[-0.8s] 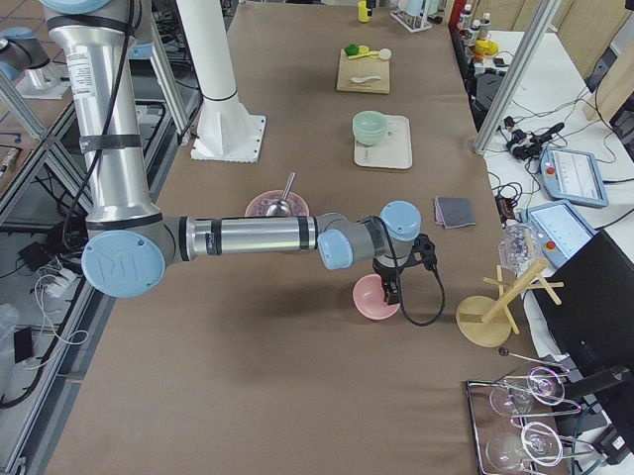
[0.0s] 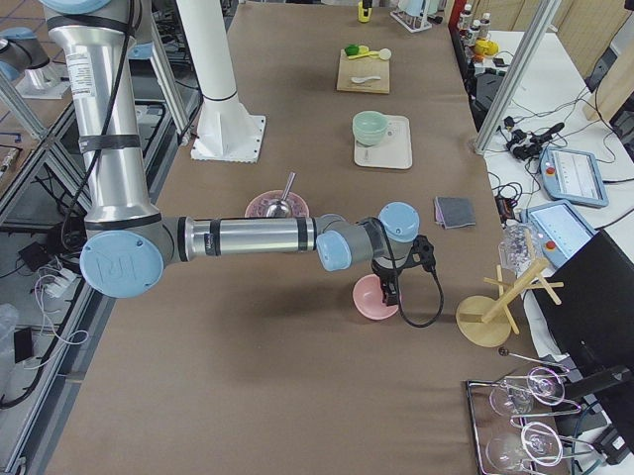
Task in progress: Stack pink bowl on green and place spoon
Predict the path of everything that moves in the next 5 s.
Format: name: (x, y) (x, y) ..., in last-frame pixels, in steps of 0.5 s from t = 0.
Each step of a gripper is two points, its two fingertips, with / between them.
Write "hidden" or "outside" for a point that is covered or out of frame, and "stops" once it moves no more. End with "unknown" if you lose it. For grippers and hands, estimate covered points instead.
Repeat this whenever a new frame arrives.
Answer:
small pink bowl: (376, 297) (376, 297) (376, 296) (375, 293) (375, 291) (395, 243) (395, 191) (387, 141) (380, 106) (375, 112) (370, 119)
right gripper: (387, 302)/(393, 306) (384, 310)/(388, 314) (383, 314)/(386, 318) (382, 316)/(385, 320) (382, 317)/(384, 321) (401, 269)/(404, 273) (399, 213)/(401, 217) (387, 158)/(389, 162) (377, 118)/(379, 122) (370, 121)/(371, 125) (363, 124)/(365, 128)
left gripper: (366, 16)/(366, 13) (366, 16)/(366, 13) (366, 16)/(366, 13) (366, 16)/(366, 13) (366, 16)/(366, 13) (373, 35)/(373, 32) (375, 51)/(375, 47) (375, 64)/(375, 60) (376, 74)/(376, 70) (377, 77)/(377, 74) (379, 80)/(379, 77)

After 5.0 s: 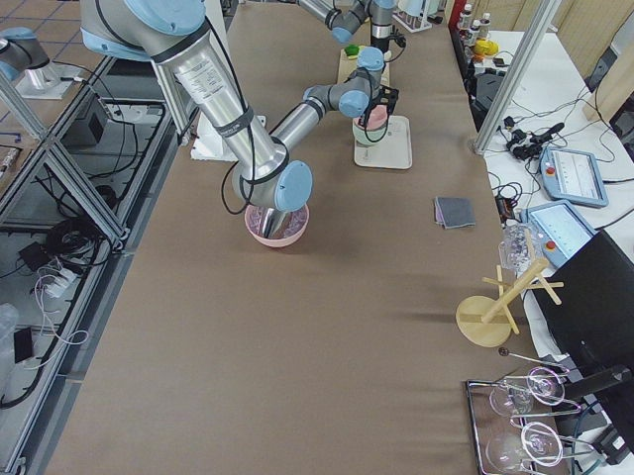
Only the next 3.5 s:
right gripper: (363, 124)/(365, 128) (367, 133)/(369, 137) (373, 147)/(375, 151) (382, 175)/(385, 179) (394, 215)/(397, 217) (402, 261)/(406, 263) (401, 286)/(405, 289) (400, 303)/(404, 306)
left gripper: (378, 80)/(378, 77) (381, 85)/(381, 82) (382, 94)/(382, 91) (381, 100)/(381, 97) (380, 68)/(380, 64) (374, 38)/(374, 35) (368, 24)/(368, 21) (364, 15)/(364, 12)

